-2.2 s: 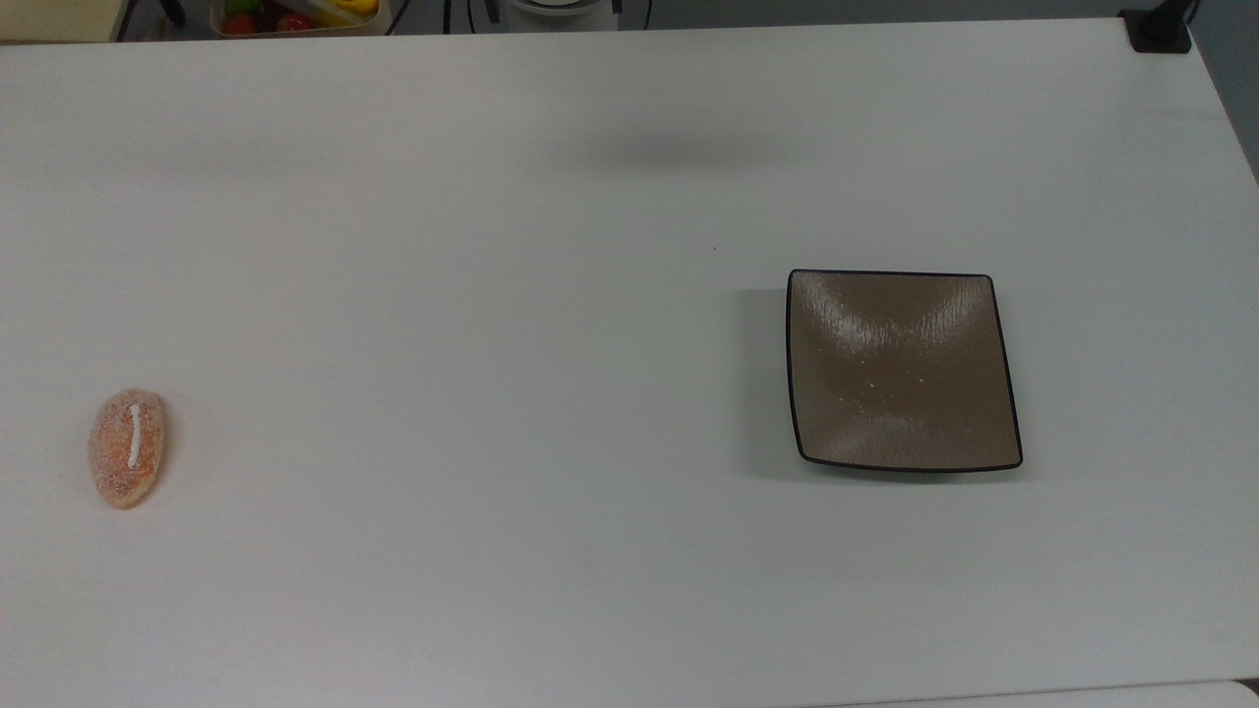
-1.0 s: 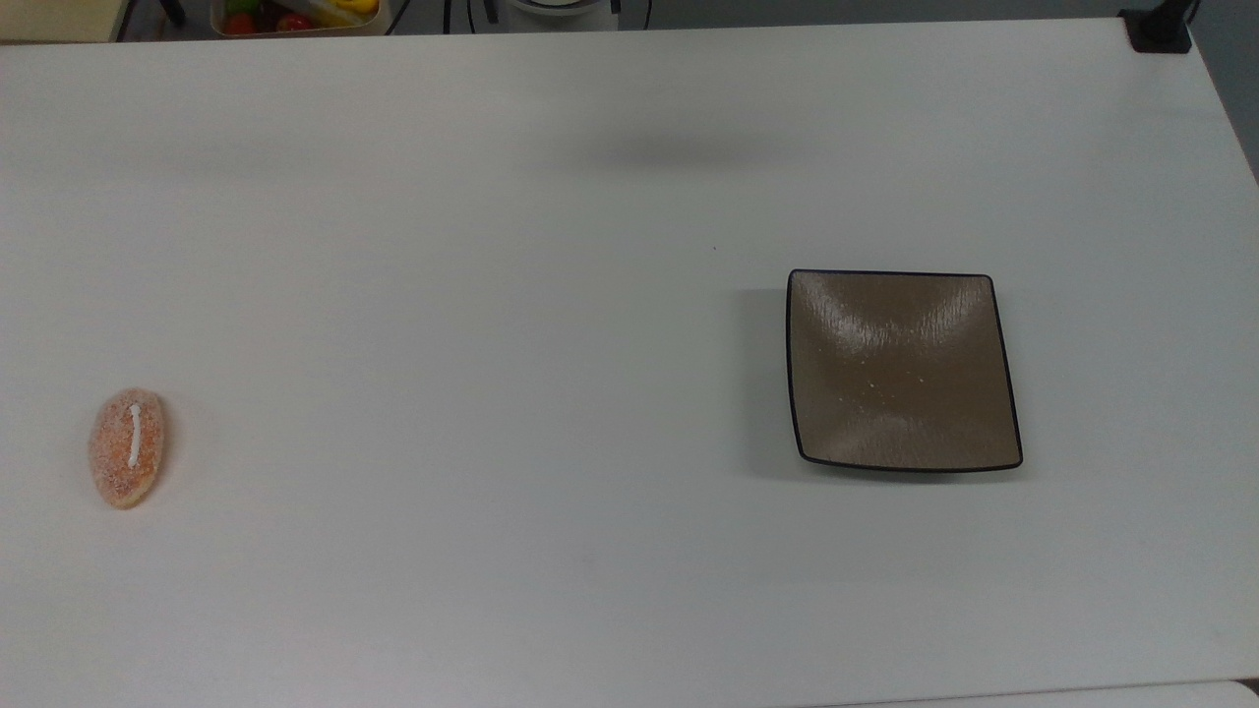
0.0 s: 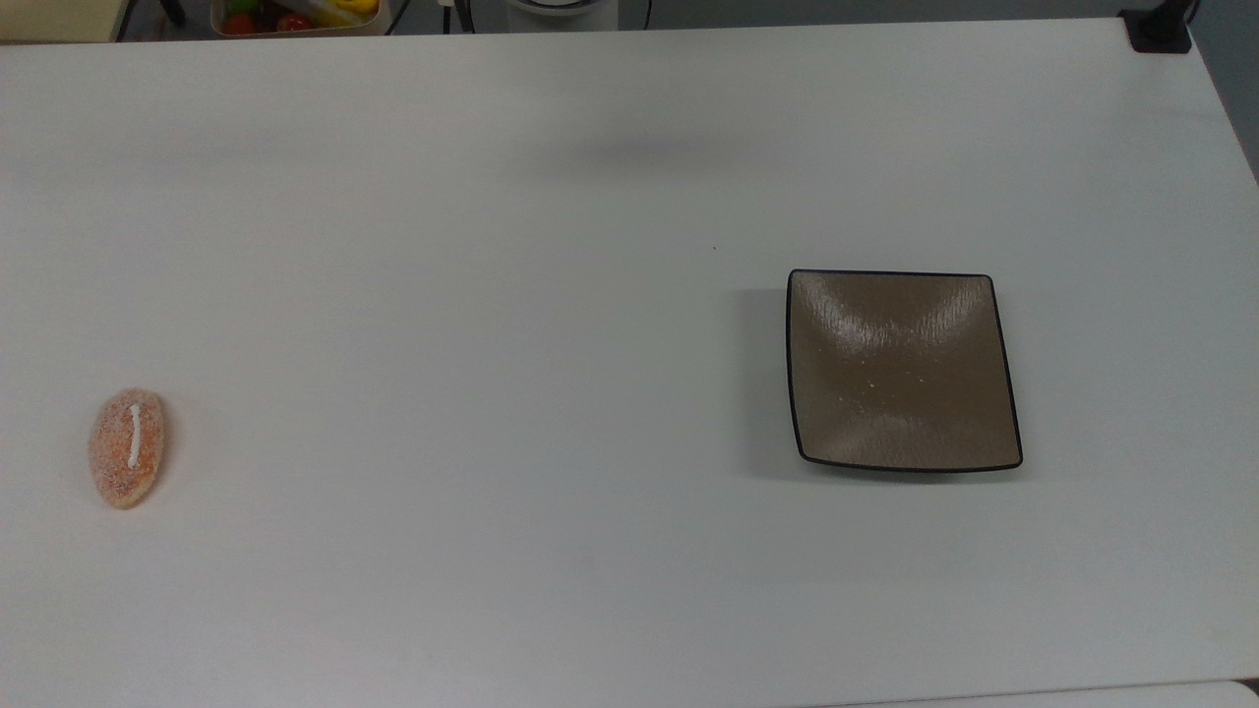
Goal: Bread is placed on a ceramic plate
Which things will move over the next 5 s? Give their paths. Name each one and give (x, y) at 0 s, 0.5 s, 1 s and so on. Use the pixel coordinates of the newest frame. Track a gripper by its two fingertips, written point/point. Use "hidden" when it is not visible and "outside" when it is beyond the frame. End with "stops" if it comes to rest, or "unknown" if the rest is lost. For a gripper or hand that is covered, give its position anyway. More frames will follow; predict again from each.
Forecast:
oval bread roll: (128, 448) (128, 448) (128, 448) (128, 448) (128, 448) (128, 448) (128, 448) (127, 449) (119, 451) (117, 440) (166, 381)
gripper: (472, 25)/(579, 1) (381, 37)/(486, 10) (237, 110)/(348, 99) (104, 215)/(219, 221) (65, 331)/(172, 343) (45, 402)/(147, 419) (62, 421)/(160, 437) (76, 431)/(170, 446) (103, 444)/(145, 451) (100, 444)/(125, 448) (144, 387)/(170, 390)

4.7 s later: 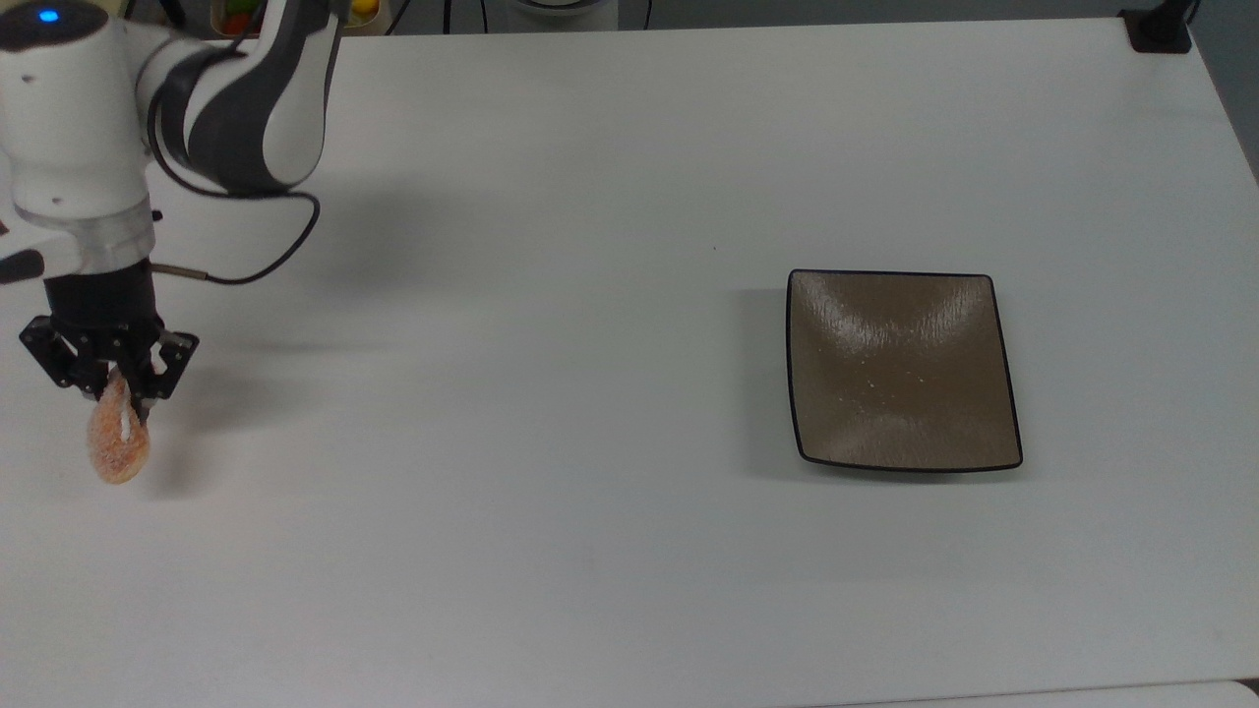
oval bread roll: (118, 427) (211, 339) (346, 203) (527, 181) (705, 201) (825, 271) (874, 334) (893, 366) stops
gripper: (111, 422)/(137, 425) (200, 340)/(224, 341) (335, 197)/(358, 194) (505, 153)/(528, 149) (706, 191)/(729, 187) (824, 268)/(845, 267) (862, 335)/(882, 335) (875, 365)/(906, 364) (853, 360)/(940, 357) (856, 334)/(955, 335) (760, 219)/(871, 241)

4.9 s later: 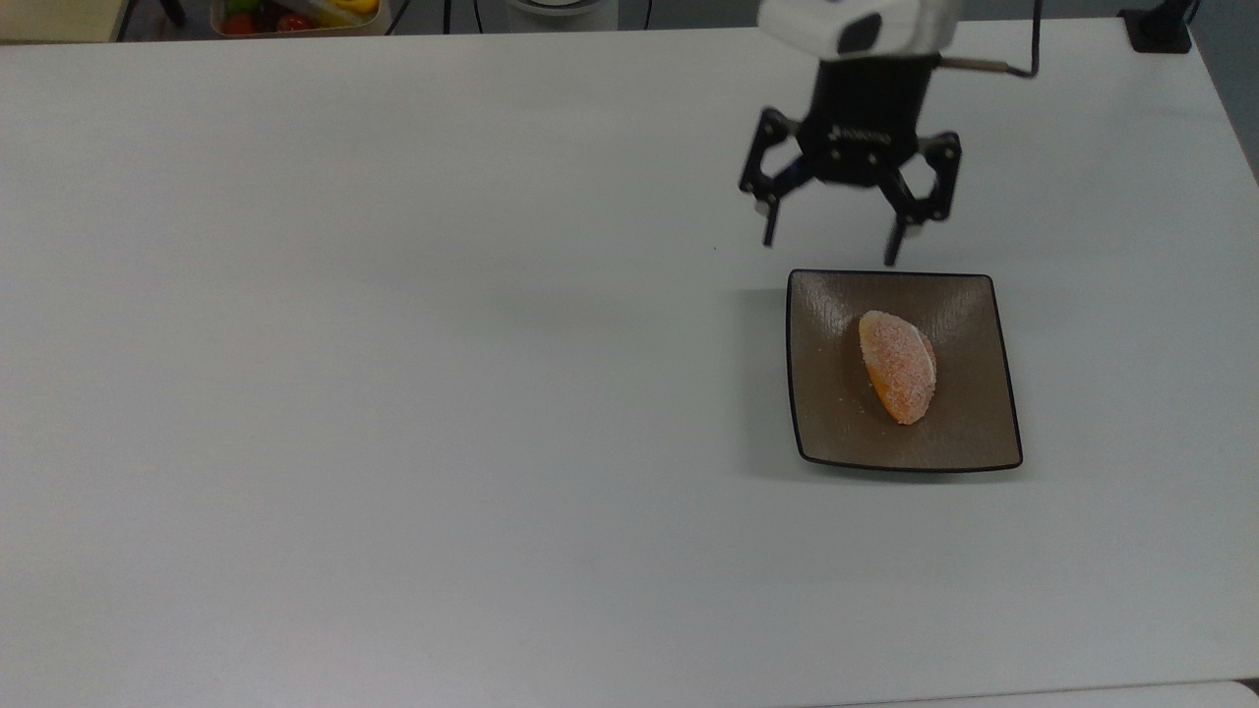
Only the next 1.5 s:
gripper: (774, 241)/(885, 260) (677, 79)/(783, 116) outside/(689, 25) (511, 4)/(623, 7)

